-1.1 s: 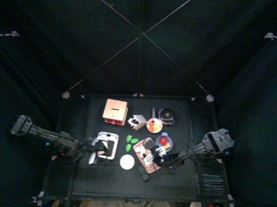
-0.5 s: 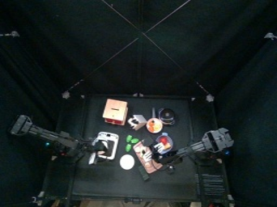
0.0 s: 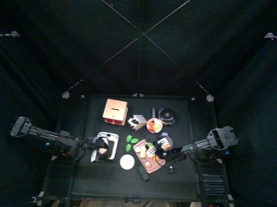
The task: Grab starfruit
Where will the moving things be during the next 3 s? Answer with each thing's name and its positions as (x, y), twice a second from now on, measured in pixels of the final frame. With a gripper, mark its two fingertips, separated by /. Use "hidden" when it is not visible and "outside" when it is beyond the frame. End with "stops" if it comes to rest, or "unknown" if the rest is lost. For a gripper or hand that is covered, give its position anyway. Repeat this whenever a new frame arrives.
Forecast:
robot's left gripper: (111, 148)/(109, 158) (120, 150)/(118, 160) (138, 146)/(137, 156) (148, 143)/(147, 153) (151, 140)/(150, 150) stops
robot's right gripper: (147, 144)/(155, 138) (157, 138)/(165, 133) (166, 137)/(175, 133) (169, 138)/(178, 134) stops

